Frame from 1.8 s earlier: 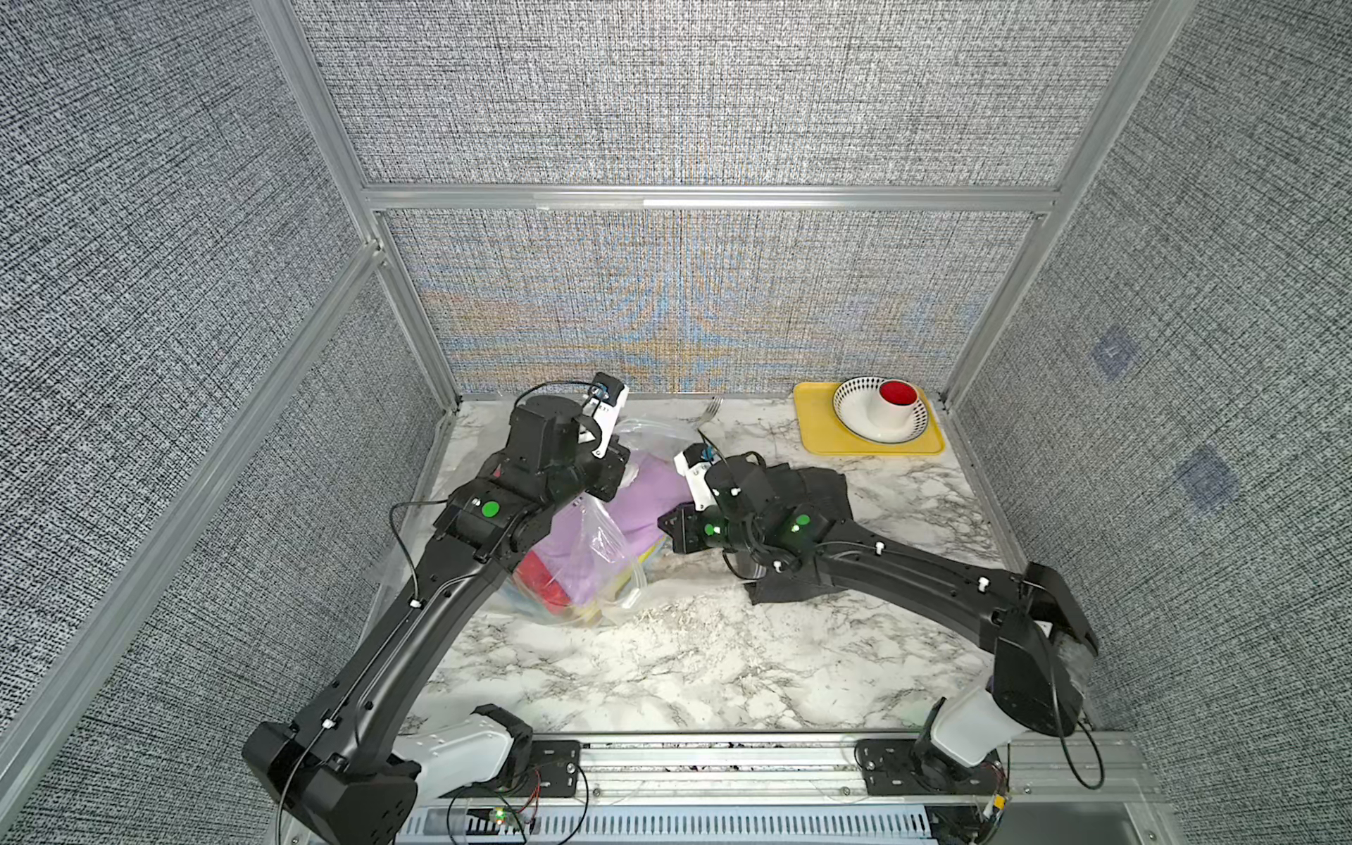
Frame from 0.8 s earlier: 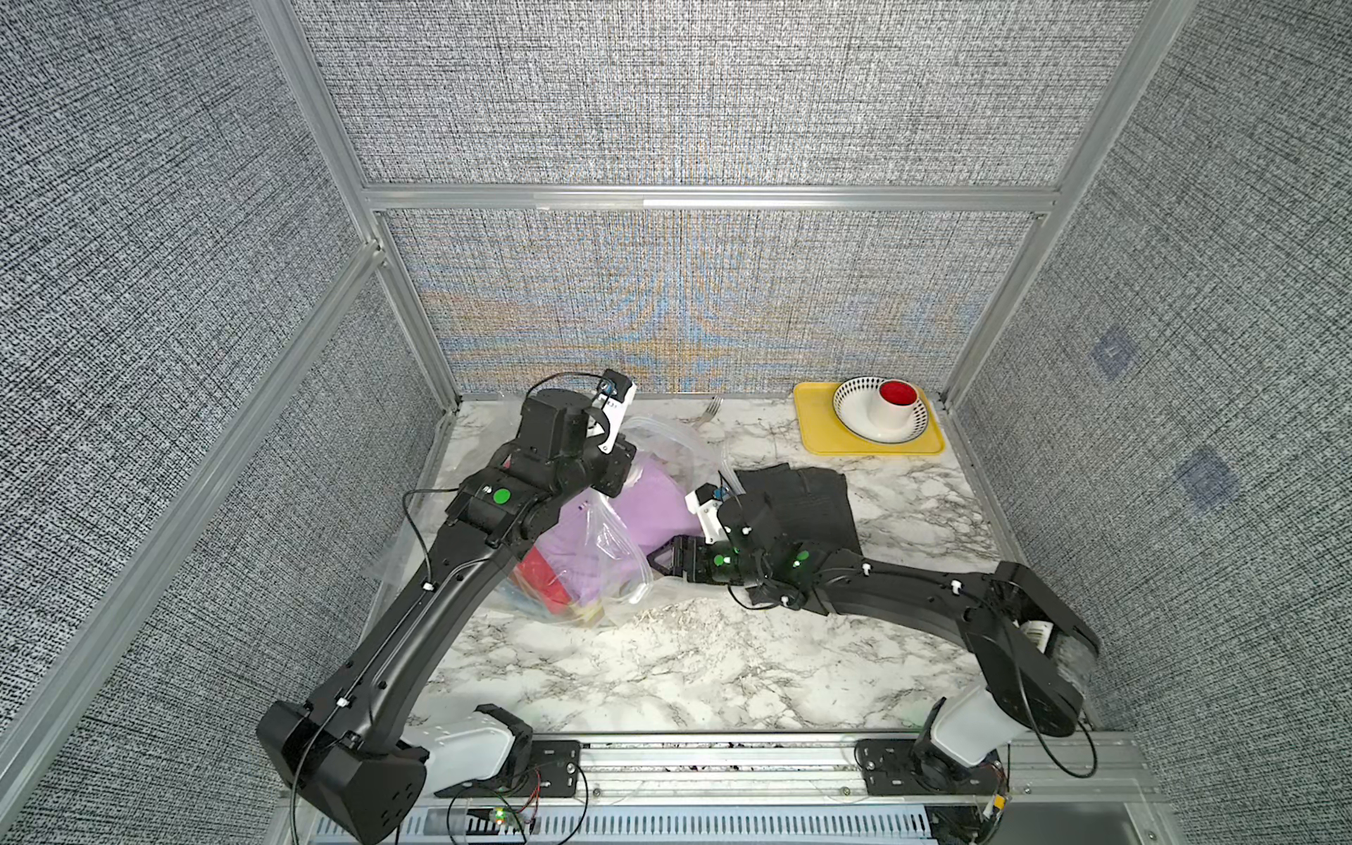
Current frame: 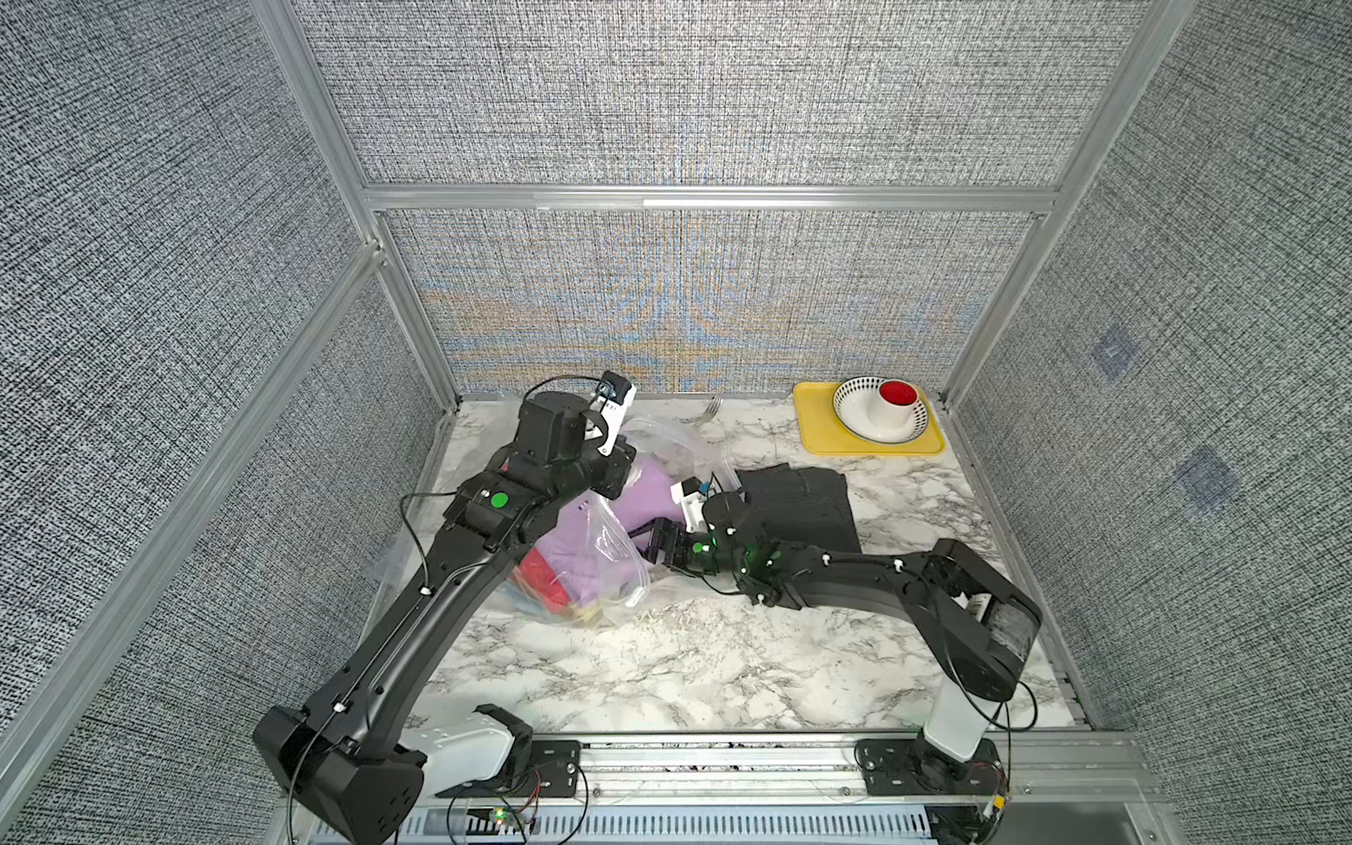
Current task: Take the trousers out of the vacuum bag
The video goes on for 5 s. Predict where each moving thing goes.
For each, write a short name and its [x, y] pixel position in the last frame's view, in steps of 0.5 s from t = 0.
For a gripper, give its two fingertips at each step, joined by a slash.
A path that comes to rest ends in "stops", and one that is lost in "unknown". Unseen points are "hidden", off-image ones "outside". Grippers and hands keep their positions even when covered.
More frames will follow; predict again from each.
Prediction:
purple trousers: [611, 522] [623, 523] [634, 525] [646, 526] [703, 516] [774, 502] [830, 463] [821, 457] [801, 443] [786, 446] [792, 471]
robot's left gripper: [622, 439]/[623, 440] [623, 439]/[624, 440] [625, 447]/[626, 448] [636, 470]/[637, 470] [635, 479]/[636, 480] [627, 466]/[628, 466] [587, 476]/[588, 476] [556, 476]/[557, 476] [545, 474]/[547, 475] stops
robot's right gripper: [623, 540]/[649, 552] [633, 538]/[634, 538] [623, 527]/[625, 527] [672, 512]/[675, 511] [710, 489]/[713, 488] [792, 466]/[794, 465] [845, 430]/[848, 430] [837, 429]/[839, 429] [813, 400]/[815, 401] [800, 422]/[801, 423] [805, 453]/[807, 454]

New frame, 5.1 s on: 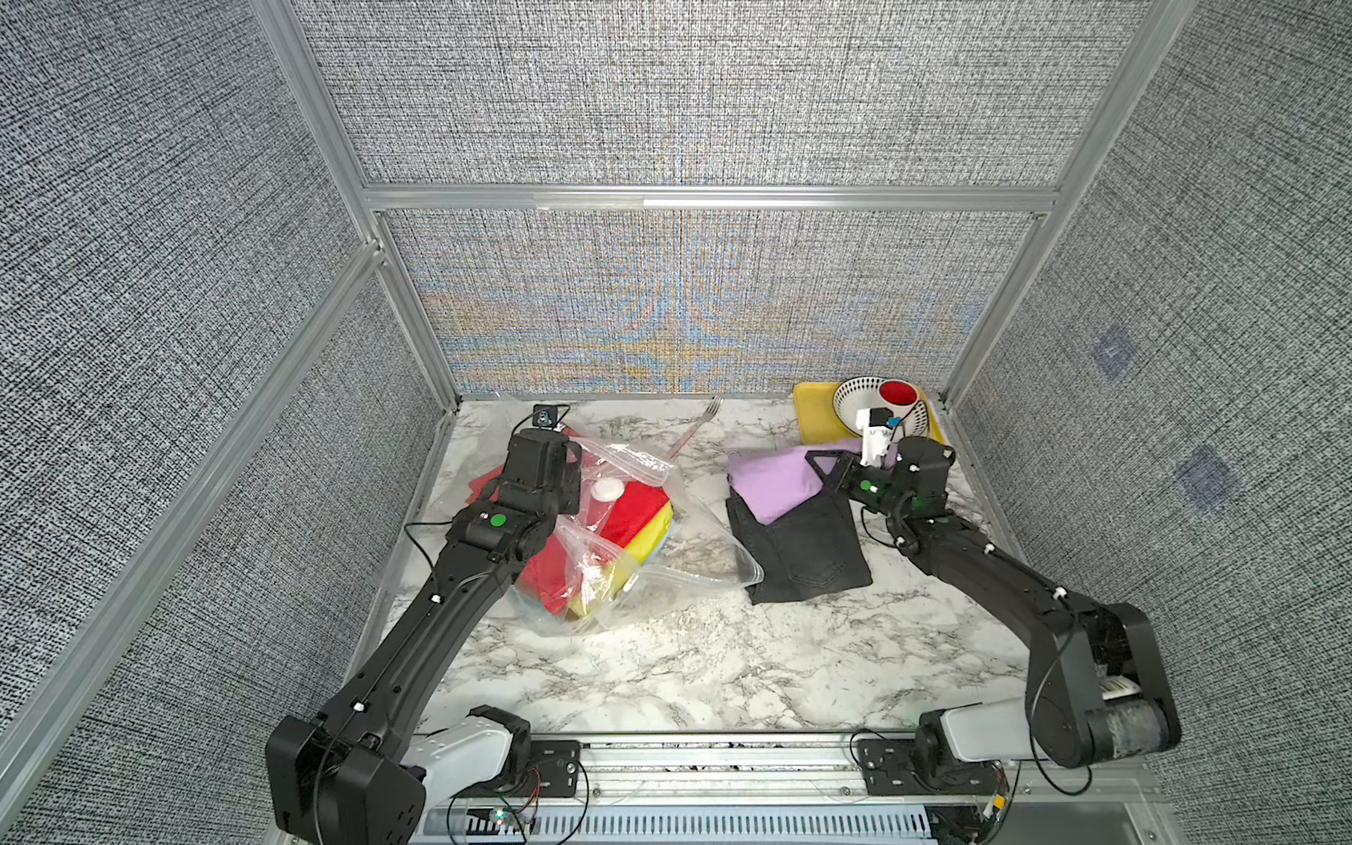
purple trousers: [794, 477] [791, 459] [792, 472] [794, 489] [796, 507] [800, 511] [798, 513] [793, 515] stops
robot's right gripper: [807, 454]/[809, 454] [803, 429]/[804, 430] [806, 453]/[808, 454] [812, 502]/[814, 503] [798, 535]/[828, 545] [761, 567]/[795, 576] [760, 557]/[766, 558] [760, 546]/[762, 546] [751, 575]/[759, 577] [766, 559]/[785, 560] [781, 563]/[791, 564]

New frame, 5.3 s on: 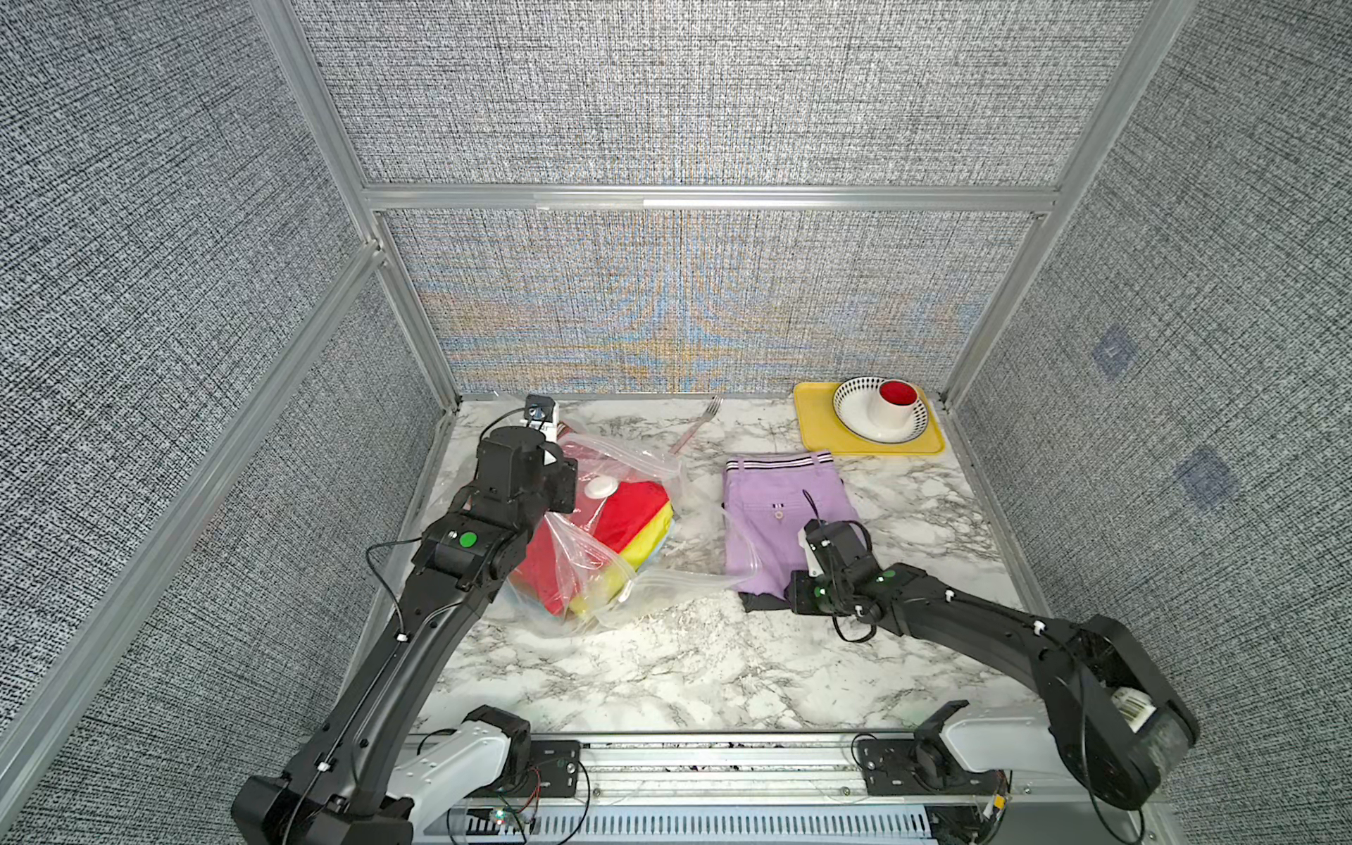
red trousers: [572, 522] [573, 524] [574, 526] [575, 526] [575, 524] [575, 524] [578, 524] [589, 520] [605, 523] [621, 531] [641, 535]
robot's left gripper: [553, 457]/[554, 457] [575, 464]/[576, 464] [617, 454]/[618, 454] [627, 453]/[628, 454] [621, 443]/[622, 444] [620, 443]/[621, 444] [617, 449]/[618, 450] [608, 448]/[609, 448] [607, 452]/[609, 452] [631, 460]/[632, 461] [637, 470]/[638, 471]
robot's right gripper: [785, 594]/[795, 595] [758, 528]/[783, 526] [672, 551]/[695, 540] [631, 554]/[653, 548] [613, 547]/[635, 545] [606, 536]/[627, 536] [611, 527]/[615, 527] [620, 497]/[623, 497] [654, 534]/[657, 533] [674, 546]/[676, 546] [687, 527]/[690, 526]

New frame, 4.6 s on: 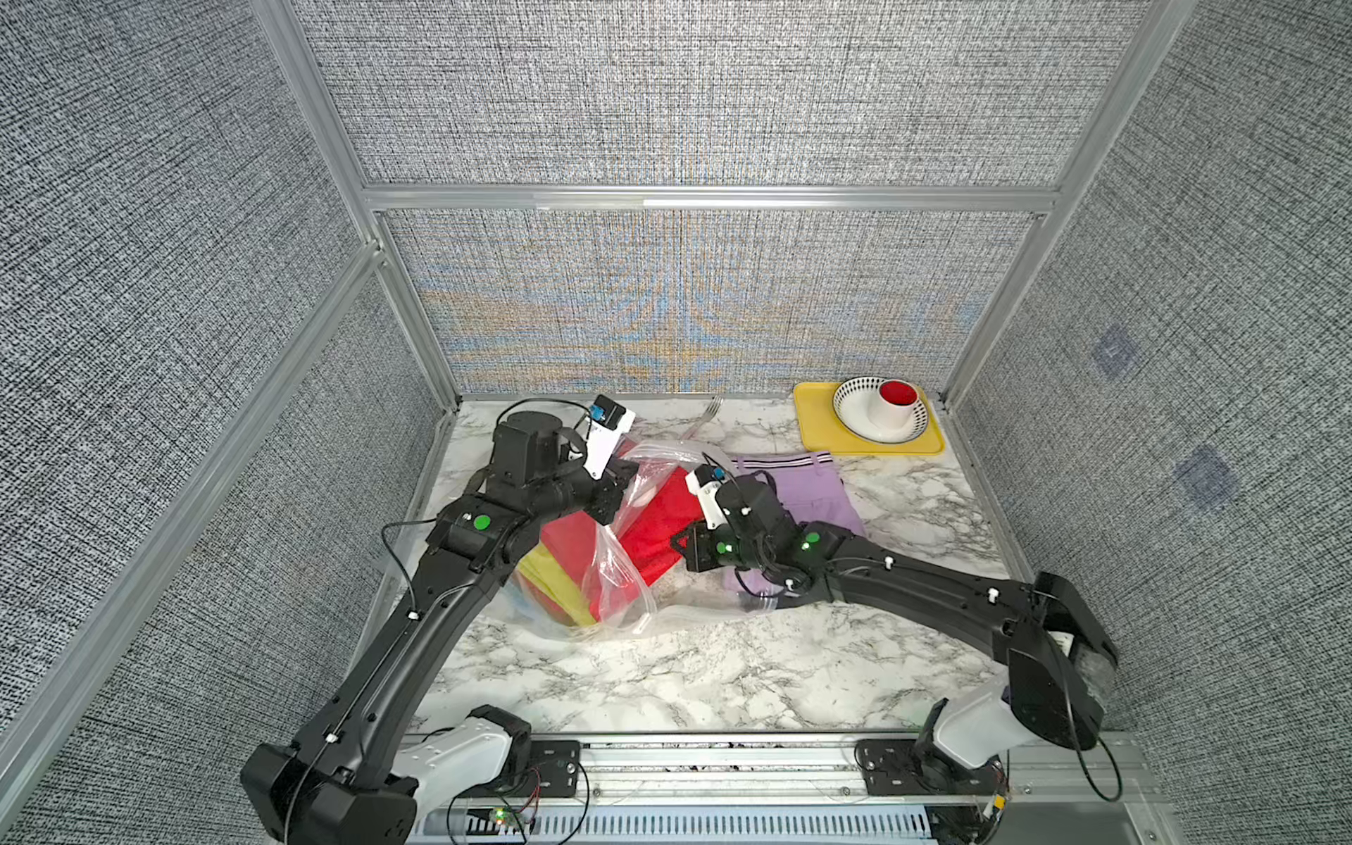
red trousers: [623, 532] [643, 535] [657, 537] [657, 537] [659, 539] [659, 539] [659, 539] [661, 539] [684, 537] [715, 535] [758, 529]
robot's right gripper: [672, 538]/[675, 538] [692, 529]/[694, 529] [708, 553]/[712, 552] [688, 558]/[710, 556] [683, 565]/[717, 568] [671, 565]/[703, 577] [665, 549]/[692, 561] [672, 544]/[676, 546] [665, 532]/[669, 532] [704, 535]/[708, 533] [751, 539]/[755, 535]

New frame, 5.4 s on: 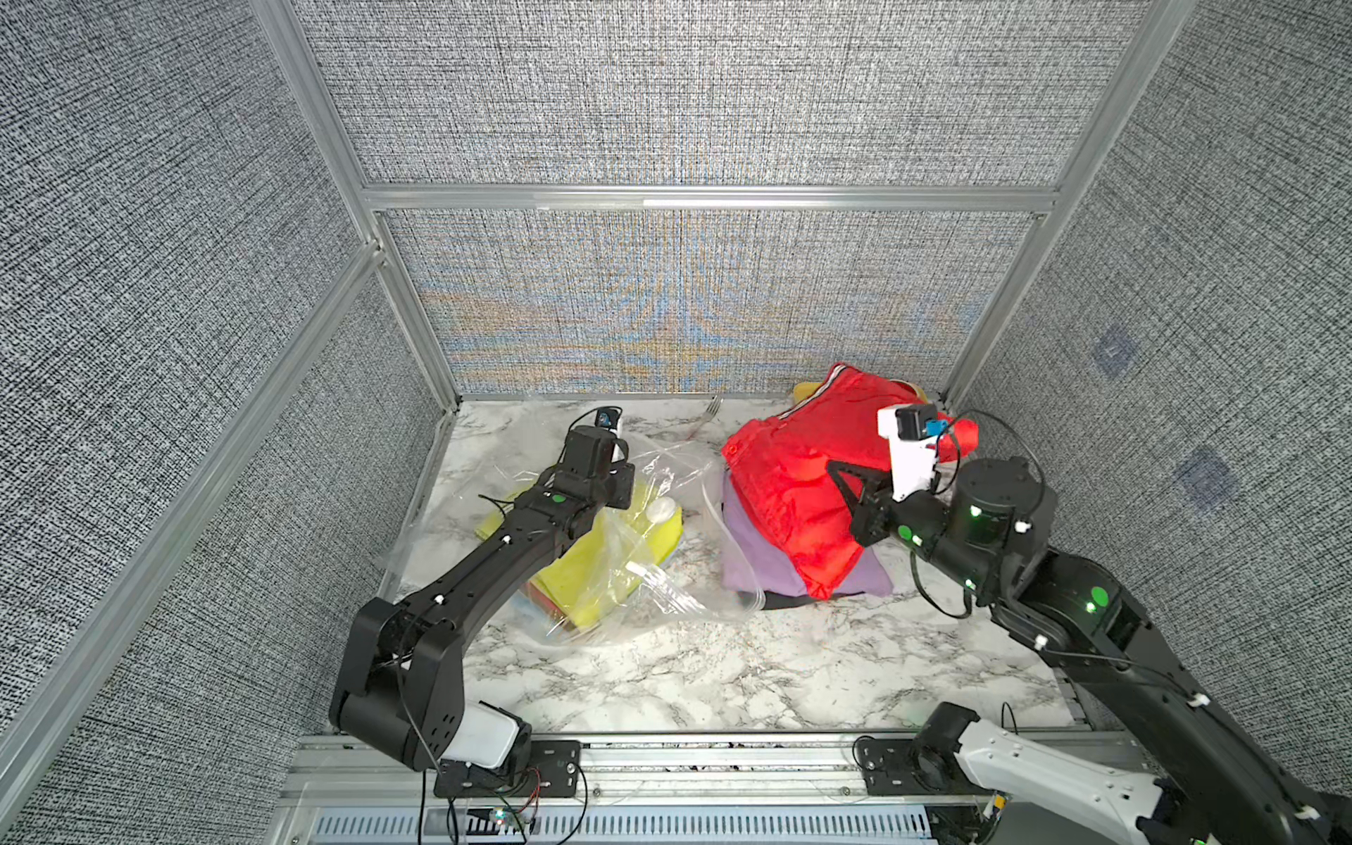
red trousers: [834, 469] [836, 450] [811, 445] [801, 456] [793, 477] [786, 497] [788, 505] [790, 509] stops
robot's left gripper: [614, 469]/[615, 469] [554, 469]/[555, 469] [548, 467]/[550, 466] [554, 465]/[555, 465] [558, 463]/[559, 463] stops
robot's right gripper: [831, 463]/[837, 461] [838, 421]/[843, 421] [817, 420]/[821, 420] [806, 429]/[810, 430] [806, 455]/[809, 456] [799, 494]/[802, 497] [792, 511]/[806, 523] [803, 535]/[831, 550] [828, 528]/[844, 533] [821, 503]/[837, 506] [817, 519]/[832, 523]

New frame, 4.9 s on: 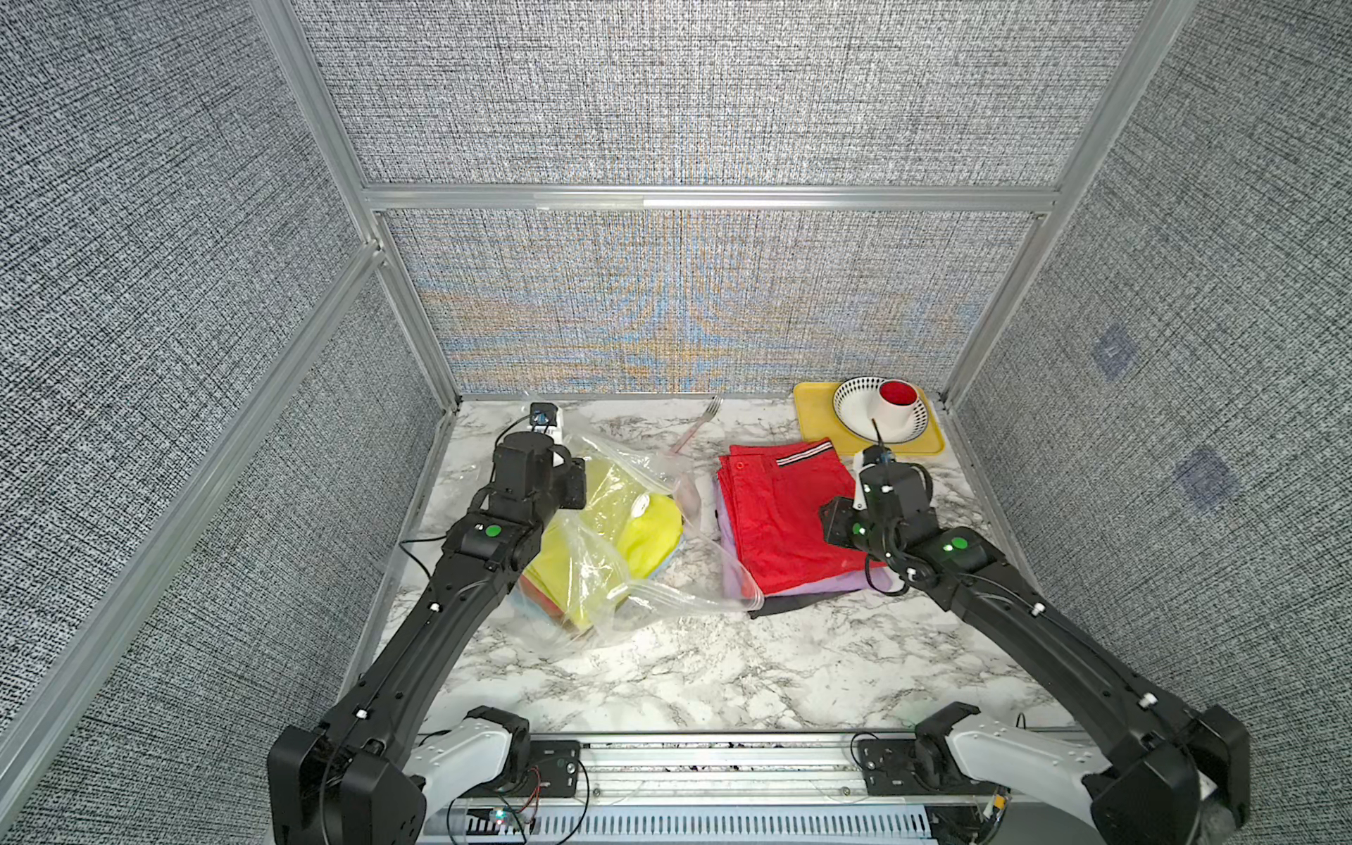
robot's left gripper: [565, 460]/[566, 460] [565, 459]/[566, 459] [568, 461]/[569, 461] [589, 451]/[590, 451] [612, 443]/[613, 443] [622, 442]/[623, 442] [646, 458]/[647, 459] [641, 449]/[642, 450] stops
robot's right gripper: [820, 510]/[836, 514] [794, 545]/[808, 548] [762, 533]/[785, 534] [693, 539]/[717, 528] [644, 566]/[666, 554] [636, 577]/[662, 569] [644, 564]/[672, 560] [640, 570]/[668, 568] [629, 568]/[658, 567] [634, 566]/[644, 566] [642, 554]/[643, 554]

